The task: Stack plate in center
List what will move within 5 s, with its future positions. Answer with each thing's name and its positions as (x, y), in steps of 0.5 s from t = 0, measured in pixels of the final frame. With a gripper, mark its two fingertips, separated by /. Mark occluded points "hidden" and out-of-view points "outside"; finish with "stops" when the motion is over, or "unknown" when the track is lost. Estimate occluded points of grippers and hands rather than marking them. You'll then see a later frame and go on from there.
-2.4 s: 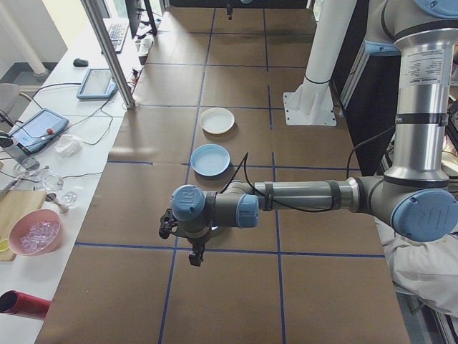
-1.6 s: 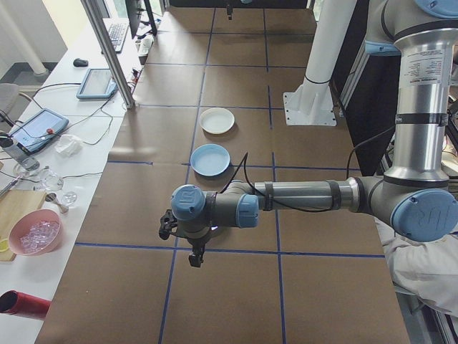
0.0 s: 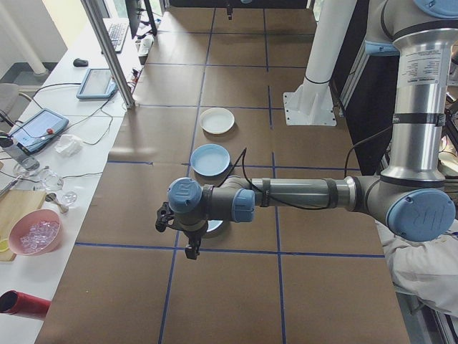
left gripper: (189, 258)/(194, 259) (185, 254)/(190, 255) (181, 249)/(186, 251) (181, 253)/(186, 255) (180, 258)/(185, 259) (176, 258)/(181, 259) (175, 255)/(180, 257) (179, 249)/(185, 251) (181, 244)/(187, 246) (182, 239)/(187, 242) (182, 235)/(187, 237)

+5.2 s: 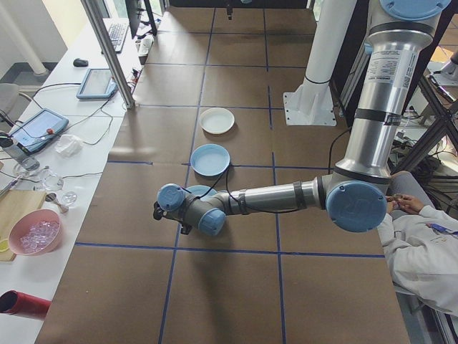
light blue plate: (201, 204) (202, 184) (202, 164) (205, 157) (207, 154) (209, 154) (210, 155) (210, 157) stops
left gripper: (182, 232)/(188, 234) (182, 212)/(187, 214) (182, 192)/(187, 194) (186, 183)/(191, 185) (191, 178)/(196, 180) (194, 176)/(199, 178) (195, 177)/(200, 179) (195, 178)/(200, 180) (195, 177)/(201, 180) (198, 159)/(204, 161) (202, 141)/(207, 142)

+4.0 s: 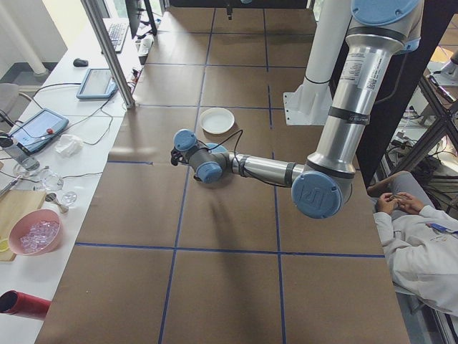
white plate: (217, 120) (217, 120) (217, 120) (217, 120) (217, 120) (217, 122) (217, 129) (216, 136) (215, 143) (212, 150) (210, 153)
left gripper: (195, 178)/(200, 181) (198, 160)/(204, 162) (202, 142)/(207, 143) (205, 137)/(210, 139) (207, 137)/(212, 138) (209, 136)/(213, 138) (208, 145)/(212, 147) (207, 154)/(211, 155) (205, 163)/(210, 165) (203, 171)/(208, 173) (199, 172)/(204, 173)

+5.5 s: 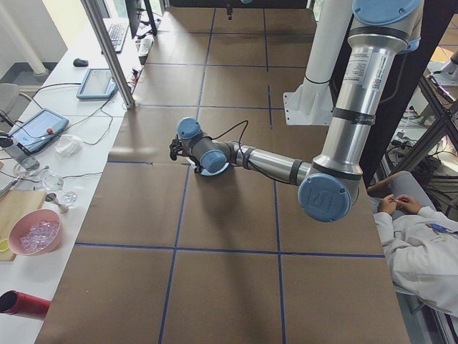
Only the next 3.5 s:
left gripper: (195, 172)/(200, 173) (190, 178)/(195, 180) (185, 185)/(190, 186) (179, 205)/(185, 206) (174, 241)/(180, 242) (184, 246)/(190, 247) (193, 250)/(199, 251) (202, 255)/(209, 255)

